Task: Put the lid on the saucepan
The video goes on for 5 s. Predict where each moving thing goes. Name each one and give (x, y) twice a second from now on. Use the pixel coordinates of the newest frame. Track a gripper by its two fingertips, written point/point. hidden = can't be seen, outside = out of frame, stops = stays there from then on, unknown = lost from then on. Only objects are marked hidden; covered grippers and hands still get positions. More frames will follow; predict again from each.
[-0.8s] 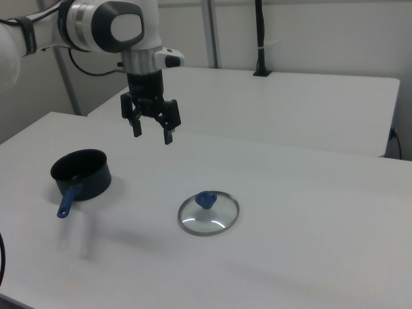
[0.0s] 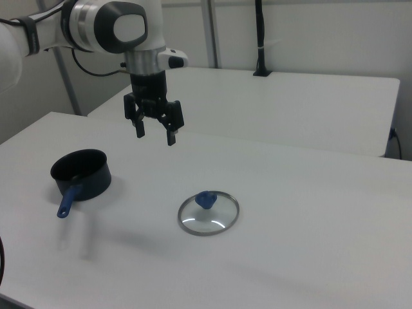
glass lid with blue knob: (209, 212) (209, 212) (209, 212) (209, 212) (207, 211) (206, 210) (205, 207) (197, 196) (164, 176) (131, 156) (111, 154)
gripper: (172, 144)/(144, 137) (197, 152)/(169, 144) (227, 173)/(197, 165) (224, 189)/(196, 182) (221, 204)/(195, 199) (216, 207)/(195, 203) (215, 206)/(199, 203) (213, 196)/(196, 193) (194, 167)/(176, 165) (146, 152)/(131, 152) (96, 147)/(83, 148)

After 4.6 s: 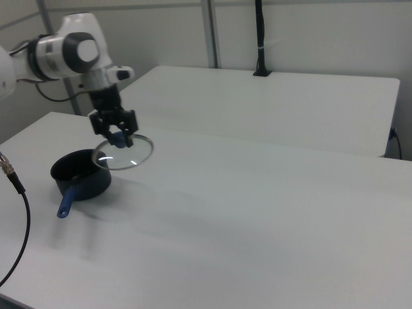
glass lid with blue knob: (122, 151) (107, 155) (92, 159) (79, 162) stops
gripper: (131, 147)/(116, 147) (90, 151)/(77, 152) (83, 158)/(71, 158) (86, 160)/(74, 160) (84, 159)/(73, 159) (82, 160)/(71, 160) (86, 158)/(70, 158) (87, 148)/(69, 147) (90, 130)/(70, 128) (131, 122)/(106, 119) (146, 126)/(120, 122)

